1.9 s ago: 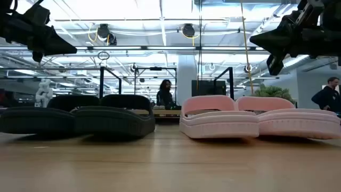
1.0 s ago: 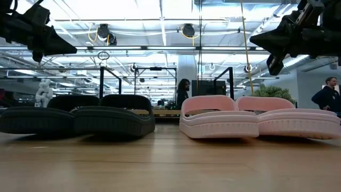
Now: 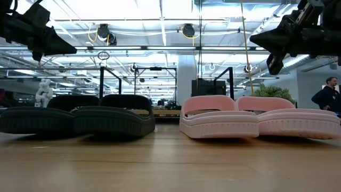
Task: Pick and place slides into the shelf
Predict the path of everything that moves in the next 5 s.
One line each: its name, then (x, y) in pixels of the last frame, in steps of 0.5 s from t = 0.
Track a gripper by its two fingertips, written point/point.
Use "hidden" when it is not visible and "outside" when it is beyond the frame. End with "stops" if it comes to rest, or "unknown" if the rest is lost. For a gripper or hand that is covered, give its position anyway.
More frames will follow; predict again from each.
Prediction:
robot's left gripper: (78, 52)/(78, 51) (81, 37)/(81, 36) (81, 30)/(81, 29) outside outside outside outside (35, 12)/(37, 10) (83, 30)/(93, 21) (81, 34)/(99, 18) (82, 45)/(95, 35)
robot's right gripper: (250, 39)/(250, 39) (254, 14)/(254, 14) (256, 9)/(256, 9) outside outside outside outside outside outside outside outside

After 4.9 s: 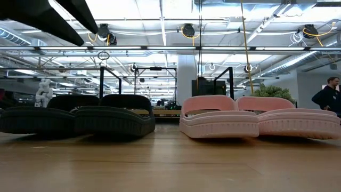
robot's left gripper: (82, 38)/(95, 27) (79, 54)/(94, 43) (78, 55)/(94, 44) (67, 35)/(79, 28) (73, 51)/(78, 51) (75, 66)/(77, 69) (71, 77)/(71, 82) (69, 77)/(69, 82) (62, 82)/(62, 87) (83, 63)/(89, 64) (54, 26)/(66, 21)

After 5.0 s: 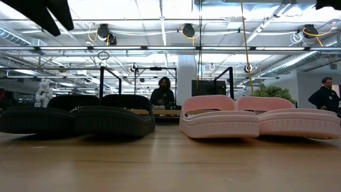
robot's left gripper: (54, 26)/(66, 21) (76, 16)/(93, 6) (81, 61)/(97, 51) (69, 51)/(81, 43) (82, 42)/(88, 31) (93, 8)/outside outside (95, 3)/outside (61, 35)/(73, 25) (60, 44)/(67, 37) (55, 79)/(58, 79)

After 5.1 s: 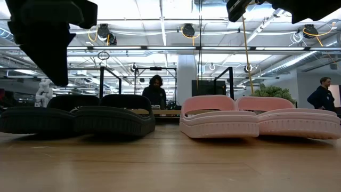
black slide sandal: (51, 115) (51, 115) (51, 115) (60, 114) (62, 116) (65, 116) (68, 104) (75, 83) (85, 57) (109, 46) (133, 36)
black slide sandal: (116, 116) (116, 116) (116, 116) (116, 116) (116, 116) (116, 116) (118, 116) (120, 116) stops
robot's left gripper: (59, 81)/(62, 81) (62, 81)/(64, 83) (76, 94)/(78, 97) (77, 92)/(80, 96) (75, 99)/(77, 104) (76, 101)/(76, 102) (73, 97)/(73, 97) (80, 78)/(80, 78) (89, 55)/(89, 55) (129, 17)/(129, 17) (139, 28)/(139, 28)

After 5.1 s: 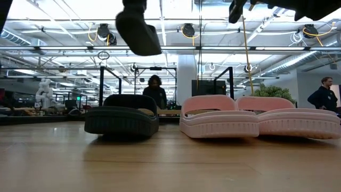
black slide sandal: (137, 34) (138, 67) (134, 84) (125, 93) (125, 96) (124, 99) stops
robot's left gripper: (144, 31)/(144, 31) (143, 62)/(143, 62) (138, 78)/(138, 78) (132, 88)/(132, 88) (129, 93)/(129, 93) (133, 92)/(133, 92) (129, 94)/(129, 94) (127, 94)/(127, 96) (127, 93)/(127, 97) (131, 78)/(131, 84) (133, 35)/(134, 33)

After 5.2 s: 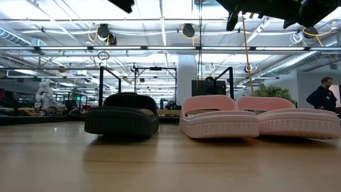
black slide sandal: (123, 116) (123, 116) (123, 116) (123, 116) (123, 116) (125, 116) (128, 114) (139, 77) (157, 35) (161, 60) (161, 82)
robot's left gripper: (131, 9)/(132, 0) (126, 38)/(128, 28) (125, 75)/(129, 76) (124, 76)/(128, 77) (131, 81)/(135, 82) (129, 91)/(134, 97) (131, 103)/(131, 103) (132, 76)/(132, 76) (151, 31)/(151, 31) (166, 59)/(166, 59) (163, 83)/(163, 83)

